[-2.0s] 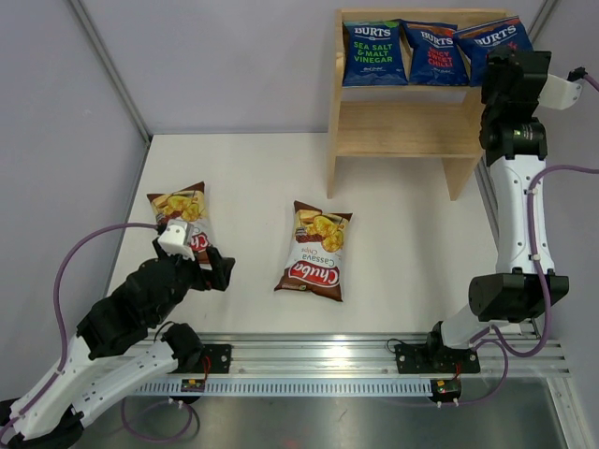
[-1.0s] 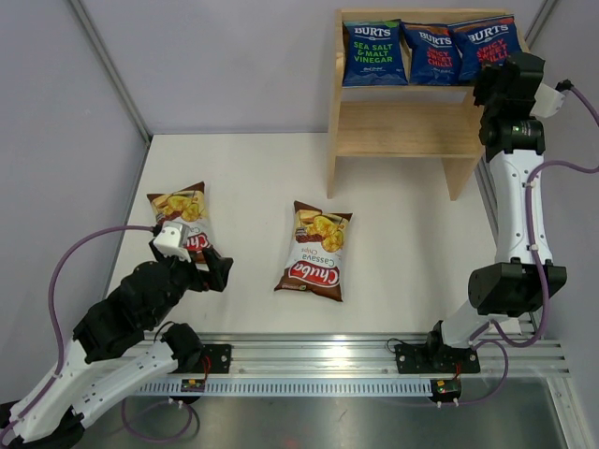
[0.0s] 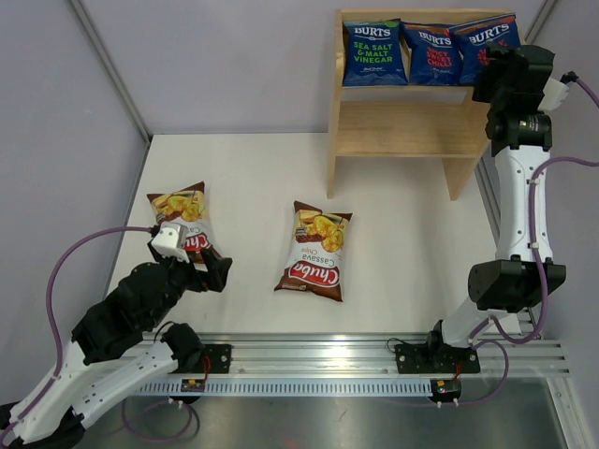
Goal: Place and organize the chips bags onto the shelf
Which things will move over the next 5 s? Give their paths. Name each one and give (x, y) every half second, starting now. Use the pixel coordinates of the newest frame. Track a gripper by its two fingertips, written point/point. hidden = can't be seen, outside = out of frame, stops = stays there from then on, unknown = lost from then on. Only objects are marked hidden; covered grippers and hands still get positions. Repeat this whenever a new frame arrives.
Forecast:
robot's left gripper: (196, 252)/(230, 258) (196, 252)/(230, 258) (196, 252)/(230, 258) (195, 252)/(229, 258) (195, 252)/(228, 258) (194, 252)/(228, 258) (186, 253)/(221, 255) (224, 250)/(257, 254) (271, 249)/(296, 251) (289, 253)/(311, 253) (303, 249)/(315, 246)
robot's right gripper: (491, 45)/(482, 71) (500, 68)/(499, 74) (490, 64)/(489, 67) (487, 71)/(486, 74) (494, 70)/(491, 75) (506, 45)/(489, 77) (528, 63)/(513, 104) (433, 175)/(447, 187) (384, 257)/(393, 255) (378, 272)/(385, 269) (377, 273)/(383, 270)

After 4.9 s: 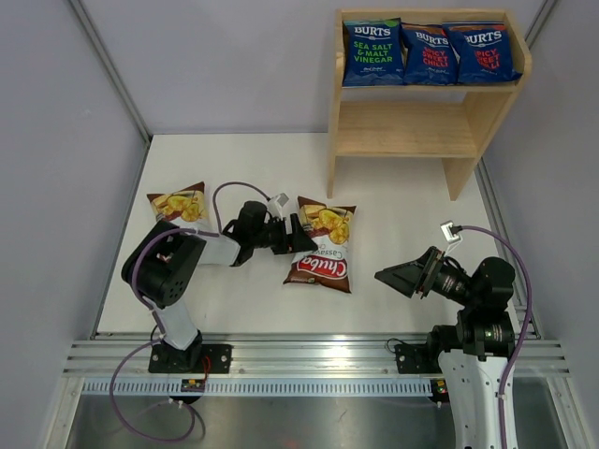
brown Chuba cassava chips bag: (322, 245) (301, 247) (269, 225) (244, 203) (244, 204) (244, 204) (252, 207) (276, 213) (322, 209) (358, 193) (399, 162)
robot's left gripper: (302, 248)/(317, 246) (297, 249)/(300, 248) (270, 234)/(271, 232) (240, 215)/(240, 212) (242, 215)/(241, 212) (245, 215)/(244, 212) (246, 221)/(244, 214) (241, 231)/(242, 215) (225, 244)/(230, 228) (215, 257)/(231, 242) (217, 262)/(238, 250)
robot's right gripper: (377, 273)/(383, 270) (377, 273)/(383, 269) (364, 251)/(368, 261) (297, 240)/(305, 233) (285, 213)/(296, 209) (274, 208)/(283, 207) (277, 213)/(284, 210) (294, 212)/(300, 210) (347, 205)/(350, 206) (389, 195)/(390, 198) (424, 165)/(424, 169)

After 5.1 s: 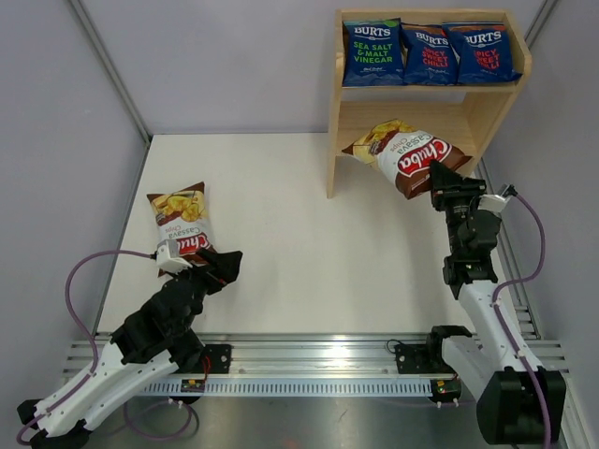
brown Chuba cassava chips bag: (408, 155) (433, 141) (448, 130) (448, 120) (451, 117) (452, 115) (448, 121) stops
robot's left gripper: (217, 263)/(239, 251) (218, 265)/(242, 255) (219, 265)/(243, 256) (222, 265)/(247, 257) (219, 267)/(243, 259) (220, 270)/(244, 261) (225, 274)/(254, 269) (205, 256)/(235, 244) (168, 245)/(193, 222) (151, 250)/(171, 226) (146, 235)/(166, 213)
robot's right gripper: (434, 160)/(433, 165) (462, 141)/(460, 145) (473, 142)/(471, 147) (464, 137)/(463, 142) (463, 132)/(462, 137) (466, 135)/(465, 140) (473, 134)/(469, 154) (481, 146)/(476, 173) (438, 162)/(454, 184) (357, 217)/(378, 215) (343, 237)/(357, 226)

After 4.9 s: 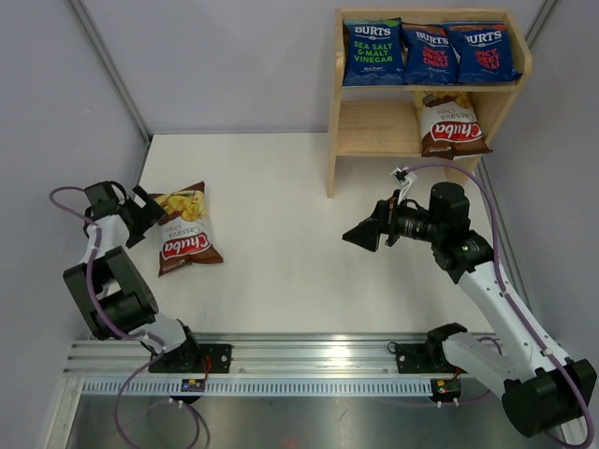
brown Chuba cassava chips bag: (183, 228) (183, 228) (187, 226) (184, 224) (185, 201) (216, 179) (236, 189) (235, 197) (231, 202) (232, 201) (250, 211)
robot's left gripper: (144, 235)/(165, 214) (162, 229)/(174, 209) (174, 225)/(180, 211) (175, 218)/(178, 209) (168, 198)/(170, 189) (201, 174)/(202, 167) (219, 187)/(215, 181) (220, 198)/(214, 191) (218, 203)/(211, 198) (220, 208)/(209, 200) (221, 217)/(211, 202)
robot's right gripper: (344, 236)/(358, 226) (338, 249)/(350, 234) (338, 250)/(350, 234) (338, 248)/(351, 232) (338, 240)/(355, 227) (331, 230)/(339, 233) (286, 239)/(288, 233) (257, 238)/(263, 226) (252, 233)/(260, 221) (254, 230)/(258, 224) (269, 237)/(273, 230)

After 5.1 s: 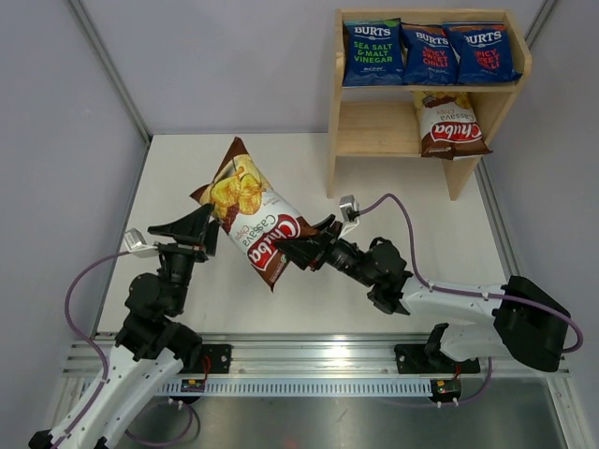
brown Chuba cassava chips bag: (255, 214) (314, 191) (380, 183) (385, 175) (382, 154) (377, 145) (373, 129) (368, 116) stops
robot's left gripper: (216, 219)/(209, 204) (208, 225)/(223, 206) (200, 218)/(231, 207) (199, 229)/(233, 226) (200, 232)/(234, 230) (198, 233)/(233, 234) (197, 239)/(232, 244) (195, 240)/(230, 245) stops
robot's right gripper: (275, 241)/(279, 234) (330, 221)/(334, 216) (381, 210)/(387, 210) (385, 192)/(391, 195) (385, 175)/(389, 178) (378, 165)/(383, 169) (374, 142)/(378, 149) (369, 128)/(373, 136) (367, 123)/(373, 139) (372, 130)/(379, 152) (376, 138)/(378, 149)

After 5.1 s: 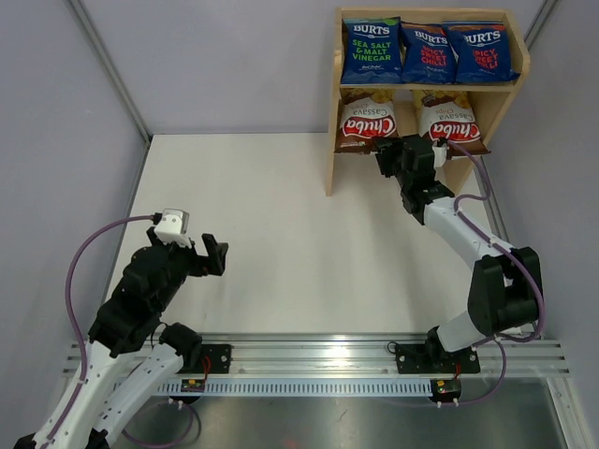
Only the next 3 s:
robot's left gripper: (192, 239)/(226, 243) (191, 239)/(226, 243) (187, 239)/(223, 241) (165, 239)/(201, 232) (157, 240)/(193, 231) (152, 243)/(188, 234) (150, 244)/(187, 235)
robot's right gripper: (376, 139)/(377, 149) (375, 133)/(377, 148) (381, 129)/(384, 152) (396, 146)/(411, 166) (417, 205)/(450, 213) (444, 234)/(481, 240) (447, 240)/(486, 246)

